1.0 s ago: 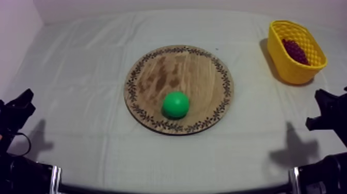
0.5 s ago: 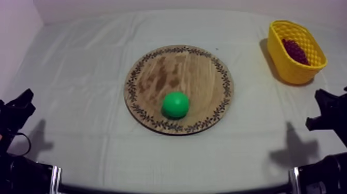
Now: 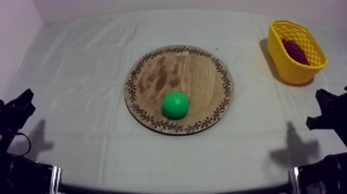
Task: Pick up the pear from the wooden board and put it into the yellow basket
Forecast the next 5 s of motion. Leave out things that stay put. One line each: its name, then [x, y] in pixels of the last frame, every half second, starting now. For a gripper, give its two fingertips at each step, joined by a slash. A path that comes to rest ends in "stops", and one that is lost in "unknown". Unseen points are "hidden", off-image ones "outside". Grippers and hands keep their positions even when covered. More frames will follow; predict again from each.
robot's right gripper: [321, 95]/[321, 94] [323, 85]/[324, 85] [322, 52]/[322, 52] [287, 16]/[287, 15] [234, 23]/[234, 23] [197, 36]/[198, 36] [189, 71]/[190, 71] [166, 82]/[201, 68] [162, 91]/[203, 73] [164, 102]/[200, 85] [164, 109]/[198, 92]

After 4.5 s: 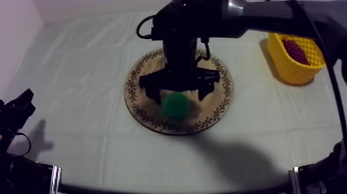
green round pear: [176, 105] [177, 105] [177, 105] [213, 60] [248, 16] [293, 12] [301, 30] [297, 51] [295, 68] stops
robot's right gripper: [164, 102]/[200, 85] [164, 109]/[198, 92] [169, 104]/[192, 93] [182, 76]/[207, 65] [232, 16]/[256, 10] [286, 7]/[307, 5] [296, 39]/[315, 37] [286, 49]/[313, 45] [290, 32]/[319, 30] [306, 39]/[332, 37] [313, 83]/[337, 77]

